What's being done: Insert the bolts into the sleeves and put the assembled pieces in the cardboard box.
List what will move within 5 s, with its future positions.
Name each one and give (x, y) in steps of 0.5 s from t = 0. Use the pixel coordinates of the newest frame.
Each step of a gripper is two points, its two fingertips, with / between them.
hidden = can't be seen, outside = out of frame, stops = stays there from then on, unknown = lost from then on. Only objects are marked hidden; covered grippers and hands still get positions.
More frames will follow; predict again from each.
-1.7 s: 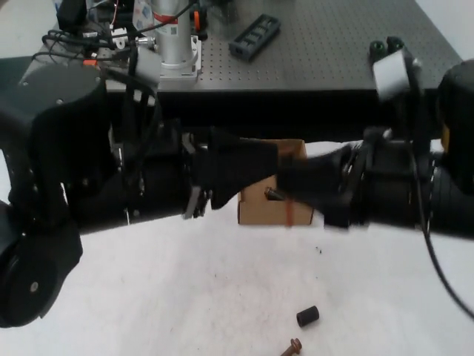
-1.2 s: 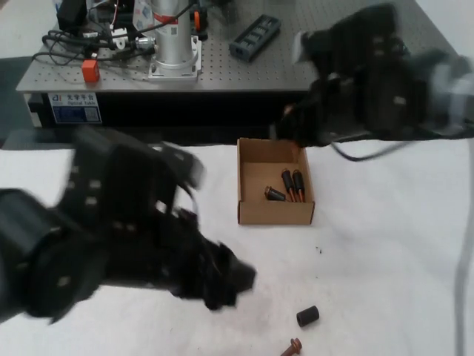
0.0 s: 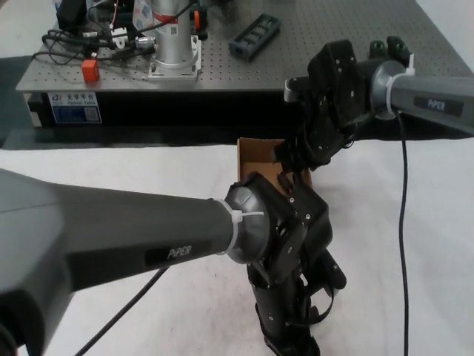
black sleeve: hidden hidden (307, 316) hidden hidden hidden hidden hidden hidden (322, 305) (330, 315)
left gripper: (310, 355)/(291, 355) (268, 355)/(253, 355) (226, 355)/(214, 355) (210, 355)/(199, 355) (207, 355)/(196, 355) (207, 355)/(197, 355) (210, 355)/(203, 355) (207, 355)/(204, 355) (230, 280)/(225, 292) (240, 230)/(235, 250) (202, 287)/(197, 298)
right gripper: (278, 150)/(280, 160) (303, 200)/(294, 212) (327, 251)/(308, 264) (329, 296)/(307, 316) (321, 317)/(301, 343) (320, 321)/(302, 349) (322, 322)/(305, 352) (319, 325)/(300, 348) (316, 317)/(307, 333) (314, 313)/(313, 324) (322, 322)/(321, 334)

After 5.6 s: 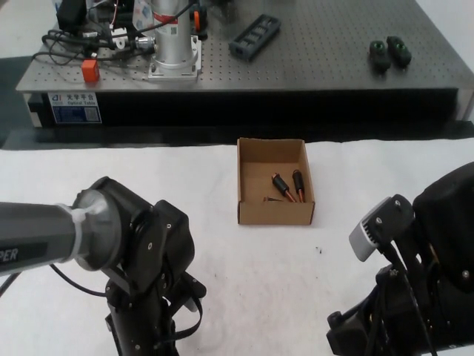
copper bolt: hidden hidden hidden hidden (207, 311) (262, 210) (265, 208) (271, 208) (289, 203) (275, 184) (270, 191)
black sleeve: (340, 326) (340, 326) (340, 326) (340, 333) (327, 332) (278, 302) (266, 267) (271, 234) (289, 196) (272, 180) (266, 188)
left gripper: (156, 355)/(151, 355) (155, 355)/(149, 355) (153, 355)/(147, 355) (190, 340)/(184, 345) (230, 301)/(225, 310) (273, 198)/(269, 206) (277, 197)/(273, 205) (275, 192)/(268, 199) (256, 175)/(243, 185) (193, 216)/(208, 246) (141, 291)/(149, 330)
right gripper: (332, 334)/(331, 346) (332, 334)/(331, 346) (332, 334)/(331, 346) (331, 340)/(330, 351) (319, 340)/(318, 351) (271, 310)/(269, 321) (260, 275)/(257, 285) (264, 239)/(261, 248) (280, 192)/(278, 200) (262, 174)/(259, 181) (253, 181)/(253, 188)

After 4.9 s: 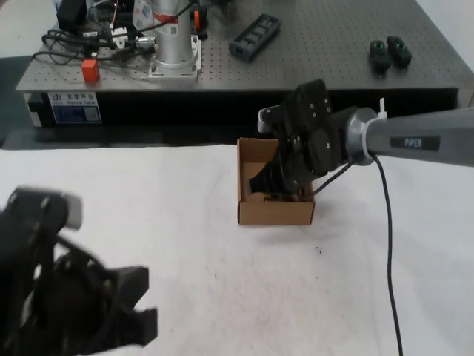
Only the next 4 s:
left gripper: (147, 278)/(156, 324) (116, 343)/(124, 355) (102, 355)/(107, 355) outside outside outside outside outside (78, 345)/(115, 355)
right gripper: (253, 182)/(251, 188) (254, 179)/(261, 189) (309, 163)/(327, 186) (373, 289)/(391, 334) (397, 342)/(405, 355) (435, 342)/(443, 355) (430, 346)/(440, 355) (412, 350)/(412, 355) (394, 355)/(385, 355)

